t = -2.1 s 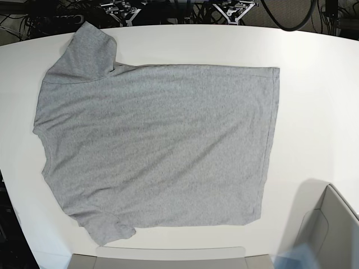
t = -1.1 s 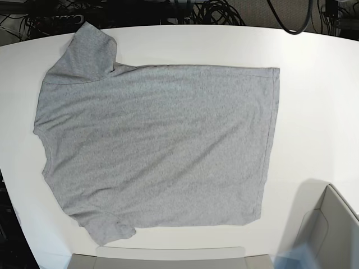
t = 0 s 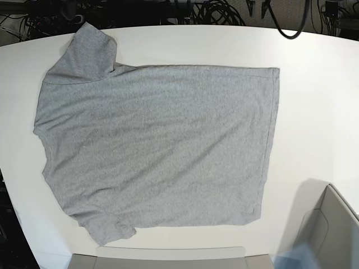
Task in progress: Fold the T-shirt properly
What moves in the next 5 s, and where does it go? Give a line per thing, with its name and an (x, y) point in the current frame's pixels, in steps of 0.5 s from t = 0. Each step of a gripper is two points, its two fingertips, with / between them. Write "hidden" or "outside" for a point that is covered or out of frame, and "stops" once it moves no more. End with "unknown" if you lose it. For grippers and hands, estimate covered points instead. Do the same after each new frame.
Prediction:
grey T-shirt: (154, 142) (154, 142) (154, 142) (154, 142) (154, 142) (154, 142) (154, 142) (156, 135) (162, 122) (163, 126) (164, 130)
robot's left gripper: (261, 7)/(252, 5) (259, 7)/(251, 6) (260, 8)/(252, 6) (277, 42)/(268, 41) (284, 68)/(274, 69) (280, 64)/(271, 65) (265, 67)/(256, 68) (265, 64)/(265, 64) (273, 45)/(272, 45) (280, 44)/(280, 44) (284, 71)/(283, 71)
robot's right gripper: (66, 20)/(58, 18) (69, 45)/(61, 43) (78, 57)/(71, 53) (82, 57)/(75, 53) (83, 56)/(76, 53) (83, 55)/(76, 52) (83, 55)/(76, 52) (84, 47)/(83, 47) (64, 42)/(64, 42) (68, 49)/(67, 49) (66, 72)/(66, 72)

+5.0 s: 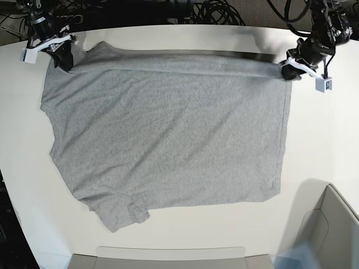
grey T-shirt: (164, 130) (166, 143) (166, 148) (166, 151) (165, 154) stops
robot's left gripper: (284, 71)/(283, 71) (285, 94)/(284, 94) (281, 113)/(281, 113) (278, 122)/(278, 122) (273, 128)/(273, 129) (279, 127)/(271, 131) (283, 133)/(274, 135) (281, 117)/(272, 118) (281, 116)/(272, 117) (291, 109)/(283, 111) (288, 93)/(280, 95)
robot's right gripper: (66, 72)/(66, 72) (69, 110)/(68, 110) (75, 129)/(75, 129) (71, 137)/(70, 137) (65, 154)/(64, 154) (67, 159)/(59, 158) (64, 150)/(53, 149) (45, 102)/(39, 97) (46, 113)/(40, 107) (51, 114)/(45, 108) (51, 113)/(45, 107)

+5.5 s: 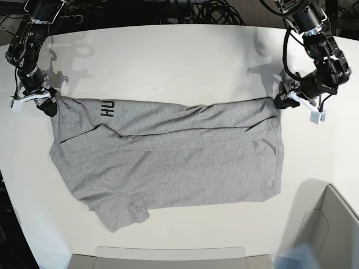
grey T-shirt: (165, 156) (165, 156) (164, 155) (169, 139) (176, 122) (180, 109) (182, 105) stops
robot's left gripper: (284, 100)/(276, 102) (280, 101)/(271, 102) (270, 101)/(269, 101) (283, 87)/(282, 87) (300, 56)/(299, 56) (301, 37)/(300, 37) (307, 34)/(299, 33) (309, 38)/(300, 36) (329, 77)/(319, 75) (309, 107)/(299, 104) (308, 107)/(299, 104)
robot's right gripper: (53, 113)/(47, 107) (53, 113)/(46, 107) (50, 108)/(49, 108) (49, 96)/(47, 96) (53, 80)/(52, 80) (53, 71)/(52, 70) (58, 70)/(54, 70) (49, 77)/(40, 76) (58, 125)/(47, 127) (86, 159)/(76, 160) (94, 131)/(84, 132)

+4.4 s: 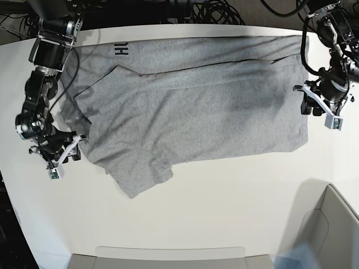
robot's left gripper: (313, 107)/(303, 105) (308, 106)/(298, 103) (308, 105)/(298, 103) (303, 109)/(293, 107) (298, 107)/(289, 105) (300, 111)/(290, 109) (308, 142)/(296, 142) (296, 137)/(285, 136) (291, 137)/(290, 137) (303, 142)/(302, 142) (307, 129)/(306, 128)
robot's right gripper: (79, 157)/(69, 159) (94, 138)/(84, 140) (97, 136)/(86, 138) (88, 188)/(77, 189) (105, 175)/(95, 174) (131, 175)/(121, 175) (131, 174)/(121, 174) (130, 173)/(121, 173) (122, 176)/(121, 176) (117, 182)/(116, 183) (111, 171)/(110, 172)

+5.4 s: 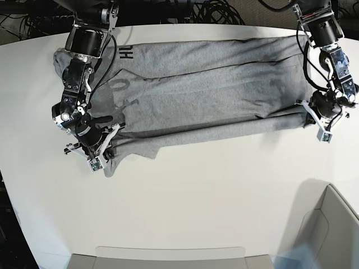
grey T-shirt: (182, 92) (183, 88) (184, 83) (185, 78) (186, 77) (186, 76) (187, 73) (188, 75) stops
robot's left gripper: (307, 118)/(306, 117) (312, 108)/(311, 107) (317, 94)/(316, 94) (318, 81)/(316, 80) (314, 69)/(313, 69) (316, 68)/(315, 67) (314, 56)/(310, 54) (328, 64)/(312, 57) (332, 62)/(316, 58) (318, 55)/(303, 53) (299, 57)/(288, 55)
robot's right gripper: (108, 156)/(107, 156) (102, 142)/(101, 142) (97, 132)/(96, 133) (93, 115)/(92, 116) (85, 102)/(84, 102) (86, 90)/(85, 90) (87, 86)/(86, 87) (90, 84)/(81, 88) stops

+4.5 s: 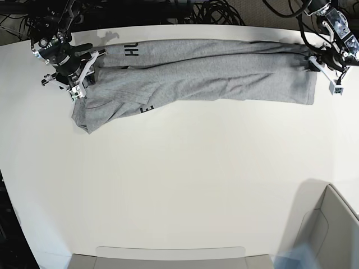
grey T-shirt: (189, 77) (188, 77) (194, 83) (200, 86) (209, 83) (209, 82) (215, 79) stops
robot's left gripper: (318, 55)/(303, 53) (299, 57)/(288, 55) (306, 67)/(304, 67) (320, 73)/(319, 73) (329, 90)/(328, 89) (332, 67)/(331, 67) (345, 69)/(337, 67) outside/(350, 74) outside/(347, 88) (354, 100)/(337, 95) (352, 80)/(335, 79)
robot's right gripper: (90, 83)/(81, 87) (89, 85)/(80, 88) (90, 85)/(81, 89) (90, 85)/(81, 89) (93, 89)/(84, 92) (92, 90)/(83, 93) (98, 90)/(89, 94) (102, 87)/(93, 91) (102, 88)/(93, 91) (102, 87)/(93, 91) (97, 85)/(88, 89)

